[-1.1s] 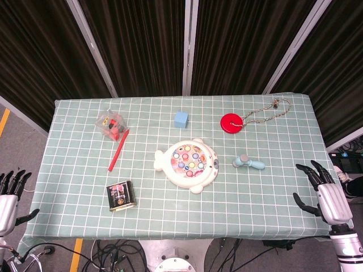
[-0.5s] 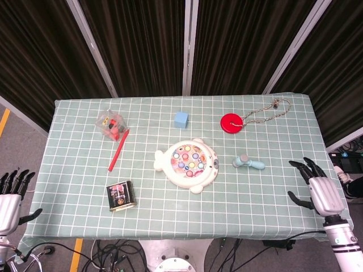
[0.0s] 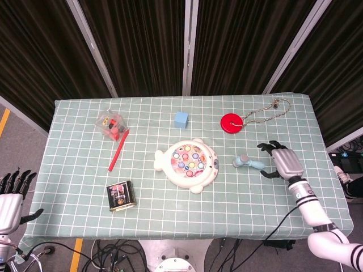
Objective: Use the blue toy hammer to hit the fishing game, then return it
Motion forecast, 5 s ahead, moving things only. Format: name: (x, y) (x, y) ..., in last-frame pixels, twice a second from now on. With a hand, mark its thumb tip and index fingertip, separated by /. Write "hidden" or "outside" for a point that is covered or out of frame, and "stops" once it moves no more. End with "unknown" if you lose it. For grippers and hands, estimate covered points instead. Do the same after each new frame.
blue toy hammer: (248, 162) (248, 162) (248, 162) (248, 162) (248, 161) (245, 160) (229, 158) (214, 158) (211, 160) (211, 157) (209, 160)
right robot hand: (261, 172)/(258, 146) (250, 167)/(247, 150) (246, 167)/(243, 153) (245, 165)/(243, 153) (245, 164)/(243, 152) (243, 163)/(240, 151) (228, 162)/(223, 150) (213, 161)/(208, 148) (210, 164)/(205, 151) (210, 161)/(205, 148) (209, 163)/(202, 150)

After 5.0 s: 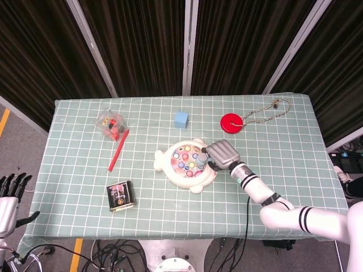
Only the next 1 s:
blue toy hammer: (209, 160) (243, 154) (251, 164)
right robot hand: (209, 163)/(202, 150) (240, 158)/(238, 145) (249, 167)/(247, 155)

